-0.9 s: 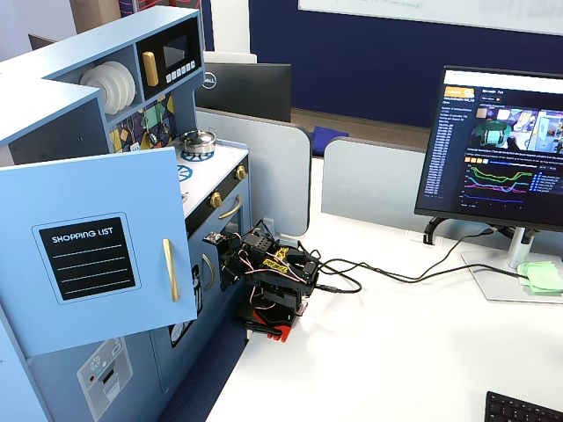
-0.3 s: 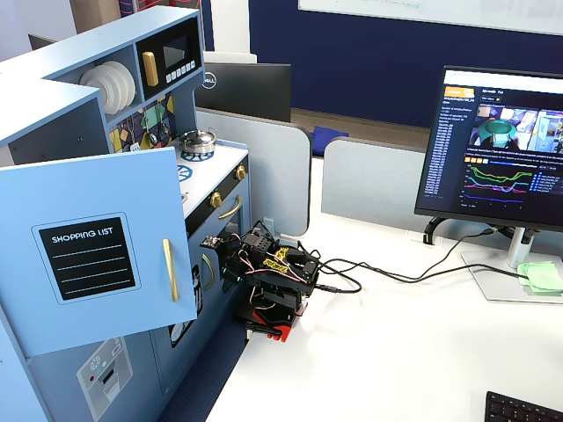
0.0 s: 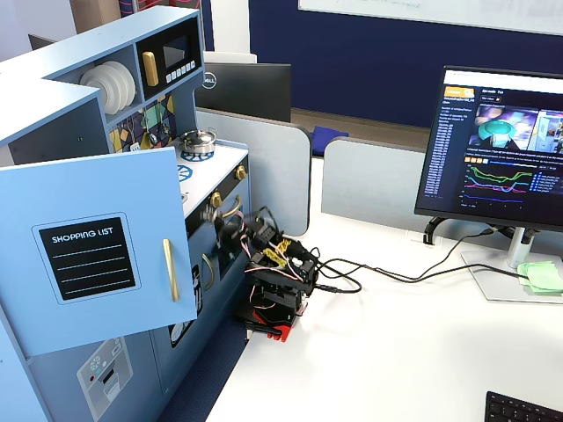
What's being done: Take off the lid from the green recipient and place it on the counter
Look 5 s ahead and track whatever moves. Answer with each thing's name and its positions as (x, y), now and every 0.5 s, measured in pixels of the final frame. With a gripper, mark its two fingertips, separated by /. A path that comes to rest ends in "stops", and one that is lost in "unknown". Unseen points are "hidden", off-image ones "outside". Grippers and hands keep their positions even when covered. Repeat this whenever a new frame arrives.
green lid: hidden hidden hidden hidden hidden hidden hidden hidden (187, 152) (187, 166) (186, 174)
black robot gripper: (221, 268)/(223, 273) (186, 190)/(180, 204) (174, 176)/(170, 193) (166, 176)/(161, 192) (162, 176)/(157, 189) (161, 177)/(157, 186) (170, 170)/(166, 177) (185, 158)/(181, 164) (198, 150)/(192, 156) (198, 162)/(191, 168) (199, 169)/(184, 176)

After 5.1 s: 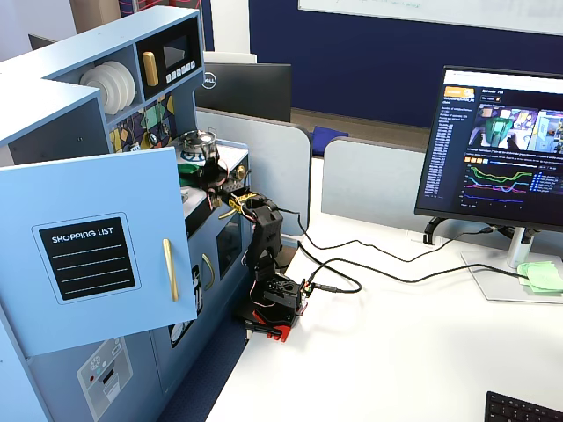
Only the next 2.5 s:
black robot gripper: (199, 169)/(180, 177) (206, 197)/(191, 212) (205, 273)/(203, 277) (211, 278)/(210, 282) (216, 284)/(217, 288) (221, 289)/(223, 292)

